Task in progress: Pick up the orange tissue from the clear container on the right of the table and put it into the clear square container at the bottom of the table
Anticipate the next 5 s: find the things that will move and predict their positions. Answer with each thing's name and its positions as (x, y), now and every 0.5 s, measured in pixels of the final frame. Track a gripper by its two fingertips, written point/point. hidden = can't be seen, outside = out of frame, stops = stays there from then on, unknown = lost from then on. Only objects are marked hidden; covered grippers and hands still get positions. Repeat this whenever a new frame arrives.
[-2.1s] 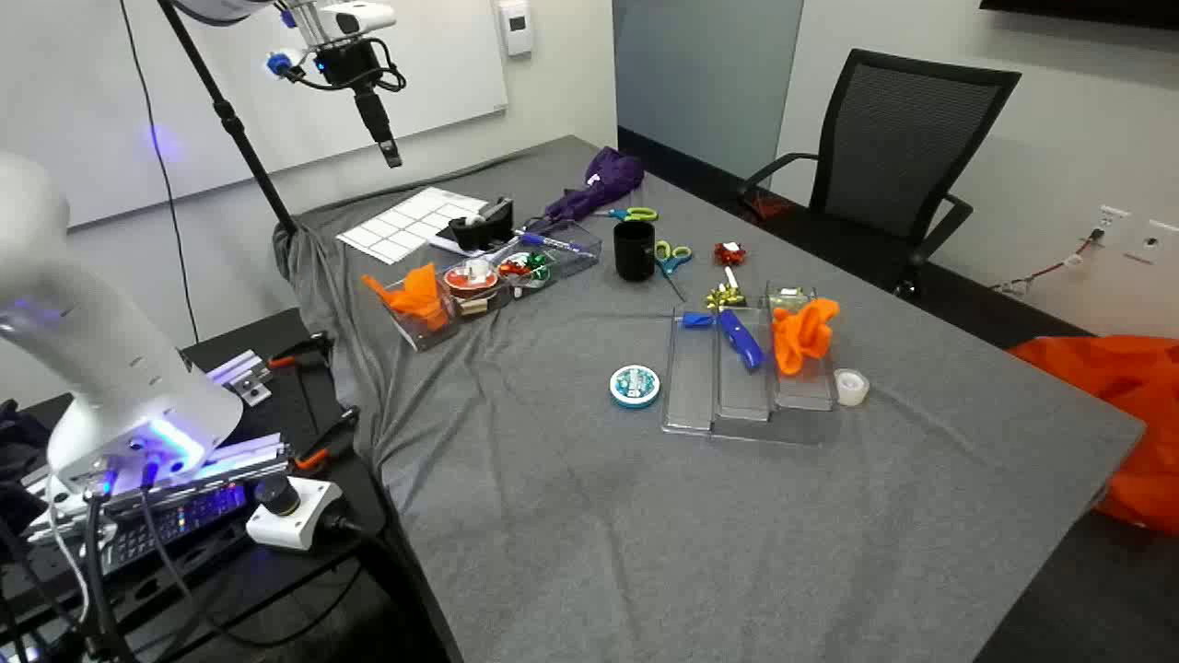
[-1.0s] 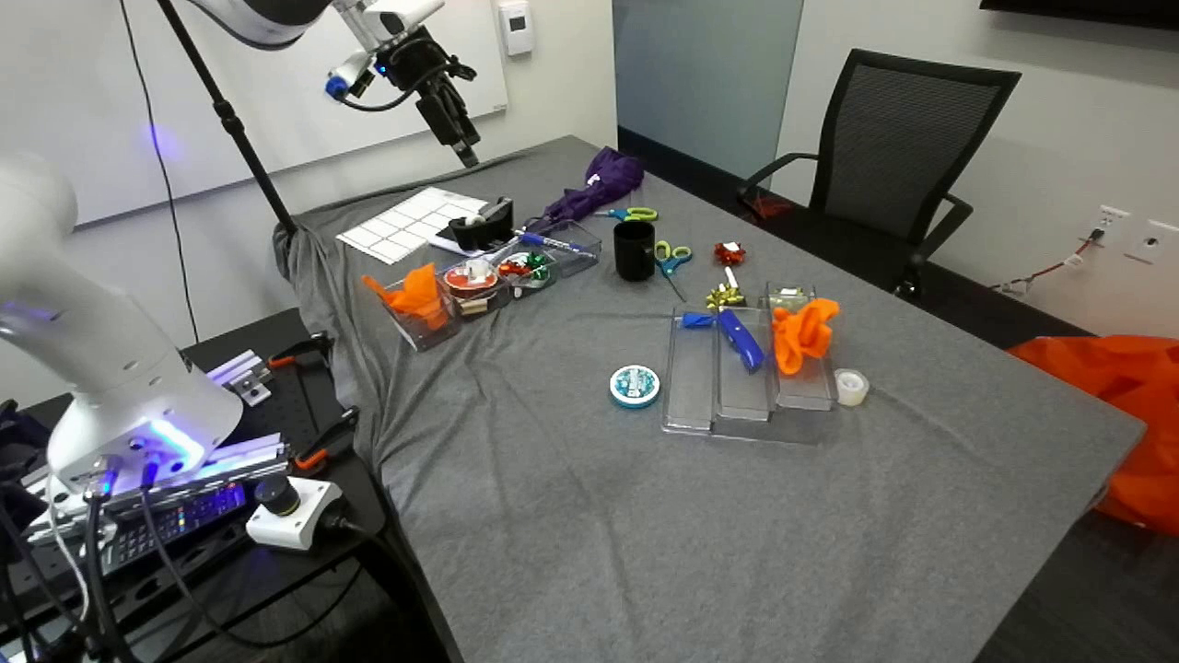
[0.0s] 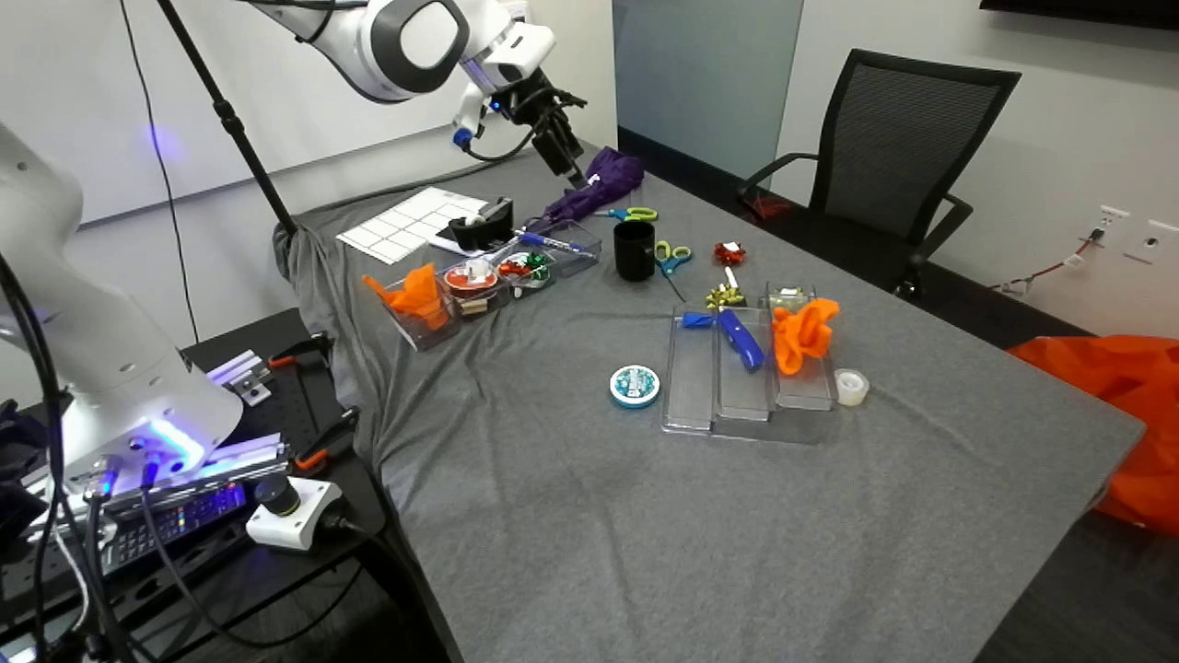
gripper: (584, 181)/(579, 154) (600, 184)/(594, 156) (606, 182)/(602, 152) (669, 197)/(669, 165) (714, 239)/(716, 206) (743, 258)/(746, 224) (747, 263)/(748, 229) (771, 306)/(772, 271) (792, 334)/(792, 298) (797, 343)/(796, 318) (802, 337)/(801, 331)

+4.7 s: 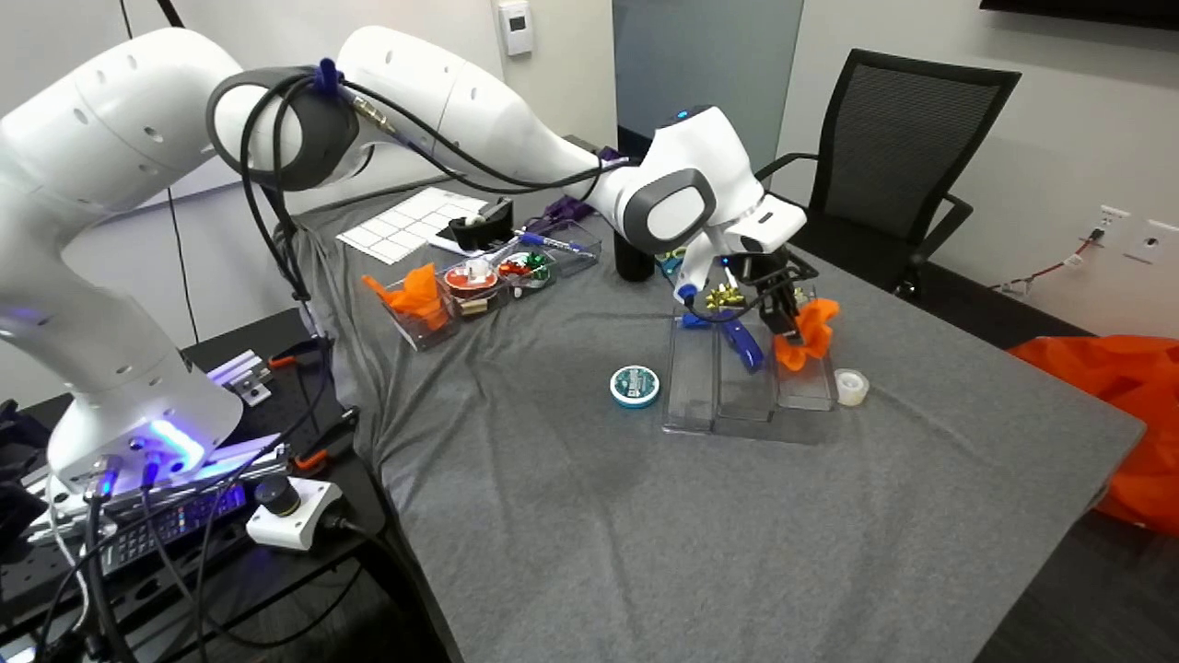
orange tissue: (803, 333) (805, 326) (772, 303) (737, 279) (673, 297) (644, 308) (585, 296) (500, 280) (427, 276) (400, 282) (411, 293)
gripper: (799, 342)/(798, 326) (806, 326)/(806, 325) (812, 272)/(812, 271) (752, 252)/(752, 251) (676, 288)/(676, 287) (645, 298)/(645, 297) (611, 292)/(610, 291) (514, 270)/(512, 269) (425, 261)/(424, 260) (410, 269)/(409, 269) (432, 290)/(430, 290)

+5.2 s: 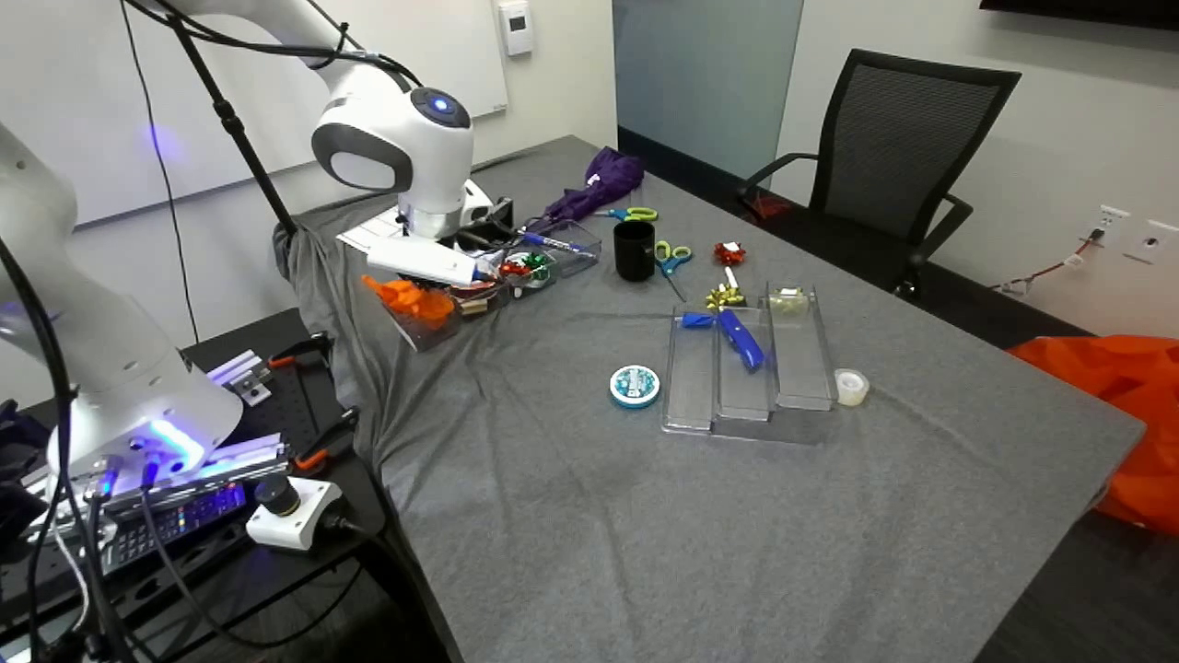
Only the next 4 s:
gripper: (426, 298)/(424, 298) (401, 310)/(400, 310) (409, 317)/(408, 317) (424, 316)/(414, 314) (435, 314)/(398, 307) (422, 299)/(369, 290) (416, 285)/(361, 276) (405, 292)/(346, 281) (391, 340)/(328, 326)

